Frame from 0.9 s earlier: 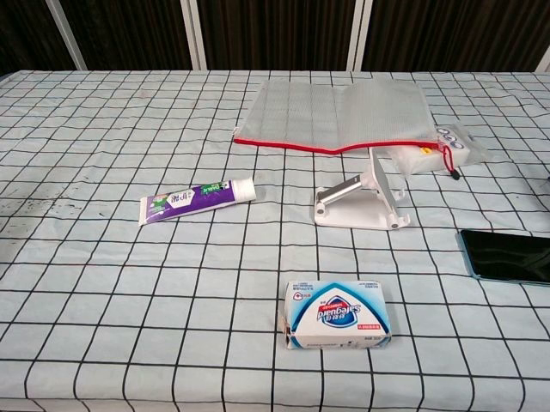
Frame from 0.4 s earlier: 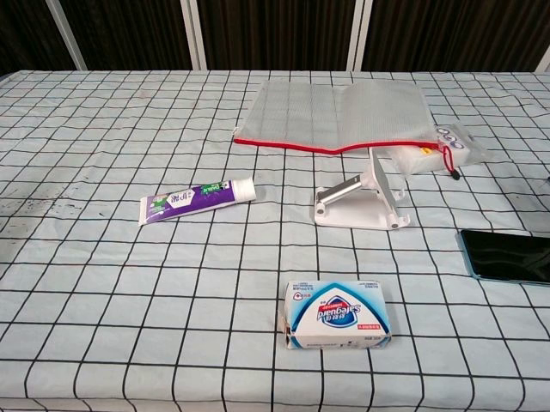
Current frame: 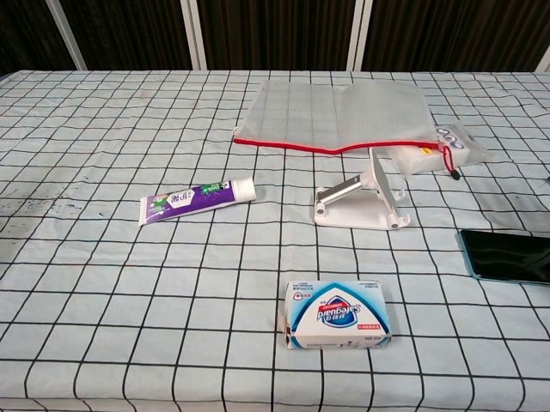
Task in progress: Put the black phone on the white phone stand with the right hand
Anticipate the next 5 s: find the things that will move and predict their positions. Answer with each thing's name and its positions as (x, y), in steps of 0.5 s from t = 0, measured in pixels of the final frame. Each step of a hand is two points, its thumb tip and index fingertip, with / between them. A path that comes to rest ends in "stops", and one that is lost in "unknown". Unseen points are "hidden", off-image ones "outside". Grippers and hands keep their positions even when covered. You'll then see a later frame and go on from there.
black phone with blue edges: (528, 258) (528, 258) (528, 258) (528, 258) (528, 258) (528, 258) (529, 258) (520, 226) (491, 154) (434, 113) (407, 112)
right robot hand: outside (548, 260)/(522, 191) (539, 278)/(508, 210) (534, 286)/(505, 220) (533, 288)/(508, 227) (534, 288)/(508, 230) (534, 288)/(508, 231) (522, 253)/(503, 197) (487, 176)/(477, 130) (431, 130)/(431, 88) (405, 128)/(408, 102)

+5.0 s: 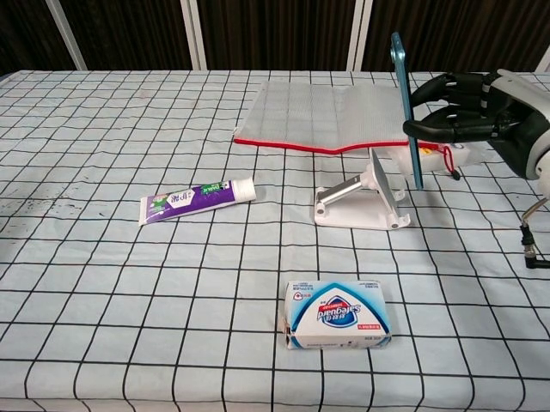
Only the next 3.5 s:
black phone with blue edges: (407, 112) (397, 131) (388, 145) (385, 152) (382, 156) (380, 157) (370, 160) (367, 161)
white phone stand: (362, 197) (362, 197) (362, 197) (360, 197) (359, 194) (356, 192) (352, 193) (351, 194)
right robot hand: (405, 128)/(408, 102) (393, 145)/(397, 120) (384, 157)/(388, 133) (381, 165)/(385, 141) (377, 169)/(380, 145) (374, 171)/(378, 145) (372, 192)/(388, 139) (400, 208)/(417, 131)

